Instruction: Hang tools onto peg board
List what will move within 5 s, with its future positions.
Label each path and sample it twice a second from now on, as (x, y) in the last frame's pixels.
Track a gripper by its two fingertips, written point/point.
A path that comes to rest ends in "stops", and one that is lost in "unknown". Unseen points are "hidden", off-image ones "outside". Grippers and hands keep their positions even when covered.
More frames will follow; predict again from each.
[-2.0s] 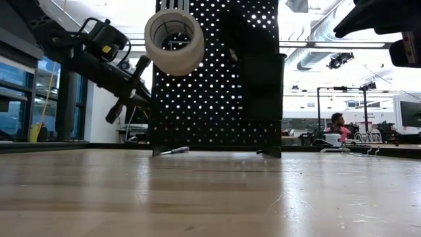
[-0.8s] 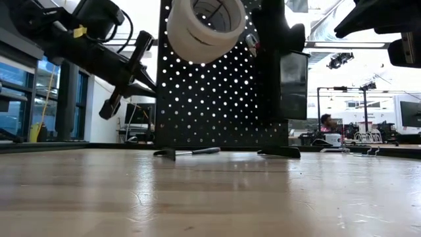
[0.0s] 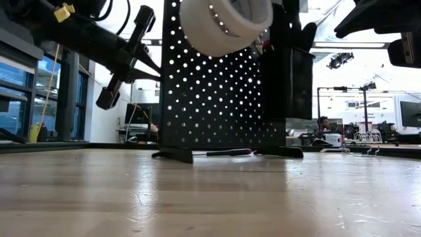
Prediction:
black screwdriver with red cap: (219, 153) (226, 154) (229, 156) (218, 159) (207, 160) (207, 160) (207, 160) (244, 160) (337, 160) hidden hidden
left gripper: (165, 80)/(165, 75) (165, 98)/(166, 93) (163, 126)/(164, 123) (141, 157)/(144, 155) (112, 163)/(118, 159) (94, 165)/(101, 162) (76, 167)/(83, 164) (66, 169)/(73, 166) outside outside outside
right gripper: (337, 37)/(334, 31) (331, 41)/(328, 36) (322, 49)/(319, 43) (370, 107)/(375, 102) (325, 145)/(317, 134) (278, 152)/(285, 146) (231, 159)/(253, 158) (203, 163)/(234, 165) outside outside outside

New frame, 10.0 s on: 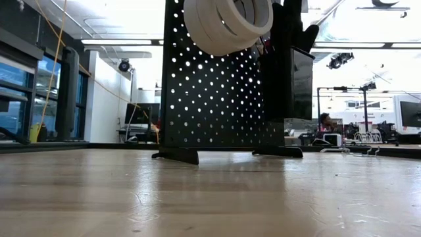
left gripper: outside outside outside outside outside outside outside (174, 9)/(178, 6) (170, 20)/(174, 18) (166, 32)/(170, 29) (161, 43)/(165, 41)
right gripper: outside outside (283, 18)/(280, 12) (289, 17)/(285, 8) (295, 15)/(289, 4) (301, 13)/(294, 1) (300, 12)/(294, 0) (299, 11)/(293, 0) (305, 23)/(298, 11) (310, 33)/(302, 19) (310, 32)/(300, 17)

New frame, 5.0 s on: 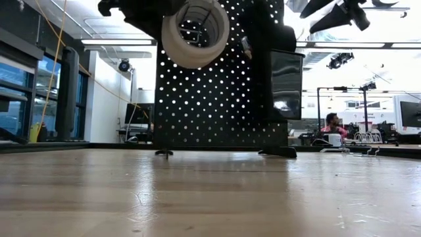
left gripper: (162, 43)/(165, 40) (156, 50)/(160, 47) (151, 54)/(154, 51) (146, 57)/(149, 55) outside outside outside (143, 7)/(144, 4) (143, 16)/(145, 13) (144, 26)/(146, 22) (134, 59)/(136, 56)
right gripper: (310, 32)/(301, 17) (308, 30)/(298, 15) (308, 30)/(298, 14) (307, 30)/(297, 14) outside outside outside (293, 20)/(293, 16) (299, 39)/(300, 35) (305, 59)/(307, 55) (317, 94)/(318, 91)

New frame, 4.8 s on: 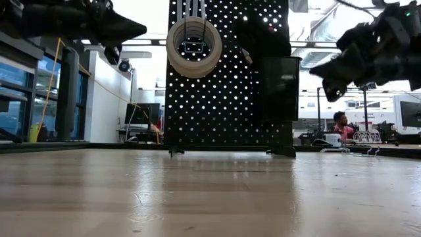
left gripper: (145, 32)/(147, 28) (113, 113)/(116, 110) (107, 73)/(109, 69) (102, 41)/(104, 37) (102, 49)/(103, 45) (105, 59)/(106, 55) stops
right gripper: (309, 72)/(311, 69) (333, 137)/(331, 134) (339, 152)/(336, 149) (341, 154)/(338, 151) (341, 155)/(339, 151) (340, 151)/(338, 148) (338, 123)/(336, 120) (336, 68)/(337, 63) (336, 58)/(337, 53) stops

